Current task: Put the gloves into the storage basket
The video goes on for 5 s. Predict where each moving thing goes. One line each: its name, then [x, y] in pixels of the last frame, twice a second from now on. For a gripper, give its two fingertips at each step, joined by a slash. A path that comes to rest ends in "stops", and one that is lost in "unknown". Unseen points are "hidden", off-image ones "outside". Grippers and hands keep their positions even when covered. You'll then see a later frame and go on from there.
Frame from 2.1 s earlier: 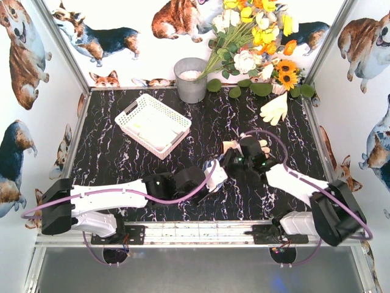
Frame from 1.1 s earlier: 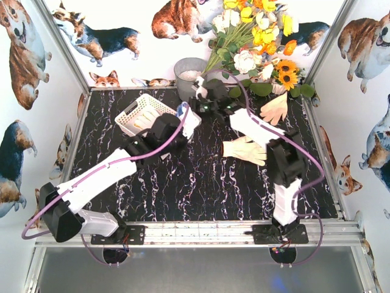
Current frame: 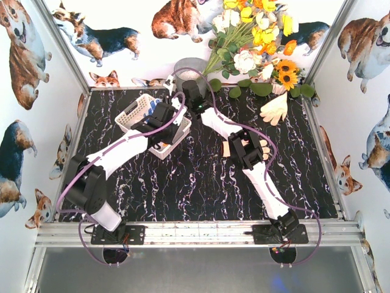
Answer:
white perforated basket: [153, 126] [154, 126] [163, 137] [164, 140] [165, 141] [165, 141] [165, 141] [165, 141] [168, 142] [172, 144] [171, 147]
blue and white glove with orange cuff: [159, 120] [160, 130] [167, 140] [169, 139] [166, 139] [164, 138] [164, 138] [165, 139] [167, 141] [172, 149] [172, 153]
robot's left gripper: [172, 137]/[172, 137] [175, 142]/[175, 142] [178, 158]/[178, 158] [179, 160]/[179, 160] [173, 154]/[174, 154] [173, 153]/[173, 153] [177, 155]/[177, 155] [180, 156]/[180, 156] [184, 160]/[186, 161] [187, 162]/[191, 164] [184, 153]/[196, 161]
robot's right gripper: [153, 119]/[153, 118] [159, 129]/[160, 129] [165, 138]/[166, 138] [167, 141]/[167, 141] [157, 137]/[158, 137] [155, 135]/[155, 135] [157, 136]/[158, 136] [160, 137]/[160, 137] [159, 135]/[160, 135] [160, 127]/[163, 126] [168, 109]/[172, 107]

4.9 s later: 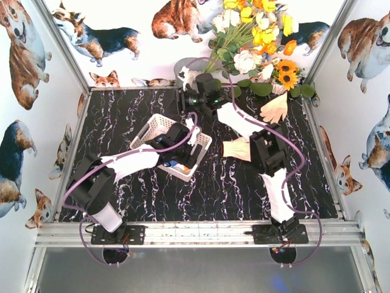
cream glove with red cuff: [246, 150] [246, 150] [246, 150] [246, 150] [246, 150] [246, 150] [250, 157] [246, 170] [236, 187] [231, 194] [233, 192]
robot's left gripper: [184, 156]/[196, 162] [188, 154]/[192, 157] [191, 157]/[192, 158] [191, 155]/[199, 158] [159, 132]/[178, 136] [128, 131]/[148, 130] [128, 131]/[147, 130] [132, 130]/[149, 130] [164, 141]/[179, 146] [210, 192]/[214, 197] [215, 202]/[217, 204]
robot's right gripper: [166, 111]/[170, 109] [188, 117]/[193, 115] [205, 131]/[212, 130] [232, 144]/[242, 143] [227, 151]/[235, 151] [219, 145]/[226, 145] [226, 147]/[226, 147] [216, 172]/[216, 172] [215, 193]/[220, 191] [241, 195]/[242, 196] [244, 191]/[245, 191]

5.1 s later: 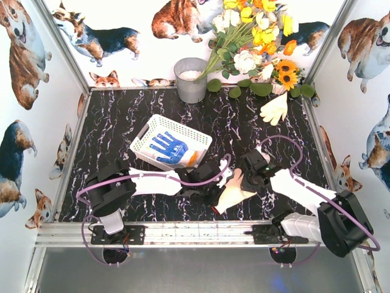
cream glove with red cuff: [233, 191] [229, 183] [224, 182] stops
cream glove with red cuff: [275, 108] [275, 108] [275, 108] [275, 108] [275, 108] [274, 108] [271, 110] [262, 132] [252, 142] [247, 139] [240, 132]
robot's left gripper: [216, 203]/[217, 205] [222, 203]/[224, 205] [218, 194]/[227, 206] [181, 141]/[198, 150] [120, 131]/[140, 129] [119, 129]/[139, 129] [119, 129]/[139, 129] [127, 128]/[146, 129] [187, 142]/[202, 153] [225, 160]/[241, 173] [235, 153]/[253, 164]
robot's right gripper: [243, 188]/[243, 188] [230, 174]/[232, 174] [226, 164]/[232, 165] [258, 140]/[268, 144] [270, 126]/[277, 132] [272, 116]/[278, 120] [272, 119]/[272, 119] [268, 127]/[268, 127] [255, 135]/[255, 135] [254, 133]/[254, 133] [244, 125]/[244, 125]

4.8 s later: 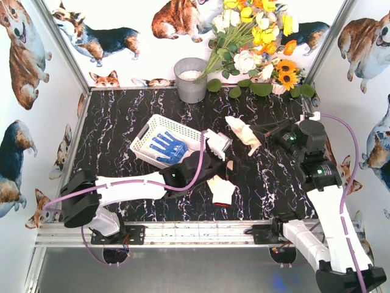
cream glove with red cuff: [244, 134] [235, 130] [237, 130] [246, 140] [264, 160] [247, 158] [239, 156] [238, 156] [237, 157] [233, 153] [222, 145]
robot's left gripper: [231, 155]/[248, 167] [238, 151]/[251, 158] [247, 148]/[253, 151] [257, 155]/[257, 155] [259, 174]/[259, 174] [239, 173]/[239, 173] [233, 174]/[238, 174] [233, 173]/[236, 173] [234, 174]/[234, 174] [232, 168]/[232, 168] [218, 157]/[218, 157]
robot's right gripper: [251, 127]/[251, 127] [241, 123]/[241, 123] [242, 123]/[242, 123] [251, 124]/[251, 124] [272, 141]/[272, 141] [245, 142]/[259, 150] [247, 161]/[257, 166] [245, 175]/[250, 178] [242, 177]/[243, 178] [244, 170]/[244, 170] [231, 160]/[231, 160]

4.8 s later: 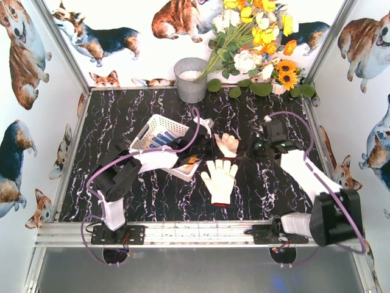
white perforated basket: [171, 147] [163, 143] stops
cream glove with red cuff: [227, 146] [213, 143] [222, 152] [225, 158] [224, 160] [224, 159] [223, 158] [221, 159] [222, 164] [223, 168] [224, 172]
robot's left gripper: [223, 155]/[223, 155] [206, 153]/[206, 153] [212, 163]/[213, 163] [210, 173]/[217, 173] [207, 169]/[219, 171] [215, 166]/[220, 168] [216, 165]/[216, 165] [215, 172]/[215, 172] [216, 176]/[216, 176] [215, 186]/[215, 186] [213, 192]/[213, 192]
robot's right gripper: [237, 157]/[237, 157] [222, 153]/[222, 153] [232, 157]/[232, 157] [234, 165]/[234, 165] [228, 159]/[228, 159] [226, 158]/[226, 158] [226, 159]/[226, 159] [225, 164]/[225, 164] [229, 168]/[229, 168] [229, 181]/[229, 181] [228, 186]/[228, 186]

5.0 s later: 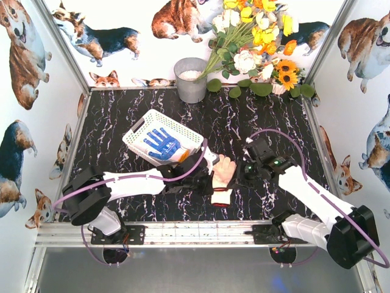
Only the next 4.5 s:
cream glove with red cuff: [220, 182] [220, 186] [221, 187] [221, 188] [221, 188] [221, 189] [221, 190] [221, 189] [220, 186] [219, 184]
cream glove with red cuff: [224, 173] [224, 179] [224, 182] [224, 184] [223, 185] [223, 186] [224, 187] [223, 186] [221, 182] [219, 180]
robot's left gripper: [213, 193]/[213, 193] [212, 200]/[212, 200] [213, 204]/[213, 204] [212, 209]/[213, 209] [206, 197]/[214, 201] [217, 190]/[219, 191] [217, 196]/[217, 197] [215, 196]/[217, 198] [205, 187]/[216, 203] [210, 190]/[220, 210]
robot's right gripper: [228, 187]/[228, 187] [228, 199]/[228, 199] [228, 203]/[228, 203] [229, 206]/[229, 206] [226, 194]/[236, 196] [227, 194]/[236, 198] [224, 192]/[231, 197] [224, 200]/[224, 200] [223, 194]/[223, 194] [221, 188]/[222, 189]

